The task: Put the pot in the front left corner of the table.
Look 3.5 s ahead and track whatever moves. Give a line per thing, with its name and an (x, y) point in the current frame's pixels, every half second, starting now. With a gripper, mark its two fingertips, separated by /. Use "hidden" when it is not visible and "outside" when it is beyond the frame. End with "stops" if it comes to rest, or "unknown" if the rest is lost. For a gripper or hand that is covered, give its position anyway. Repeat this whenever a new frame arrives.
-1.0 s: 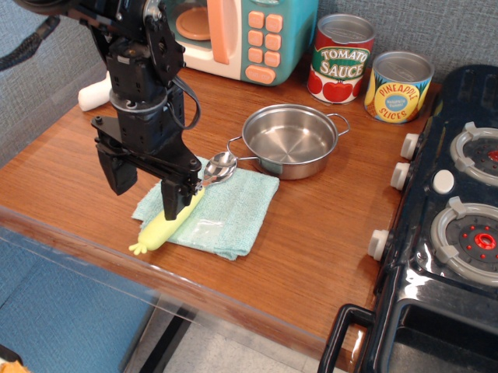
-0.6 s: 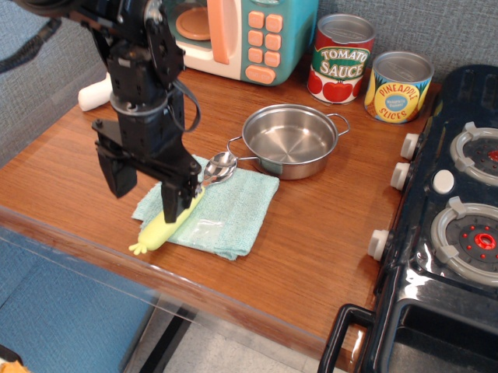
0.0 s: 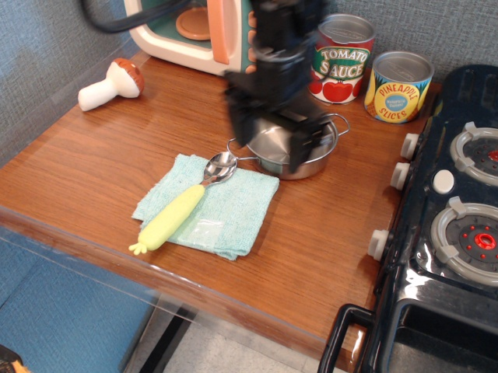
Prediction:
silver metal pot: (289, 141) (283, 140) (277, 138) (258, 120) (171, 80) (72, 114) (39, 151) (40, 157)
black robot gripper: (243, 144)/(295, 170) (263, 146)/(300, 167) (284, 148)/(306, 164) (288, 131)/(298, 144) (205, 86)/(218, 100) (106, 120)/(118, 134) (66, 153)/(83, 166) (54, 148)/(85, 161)

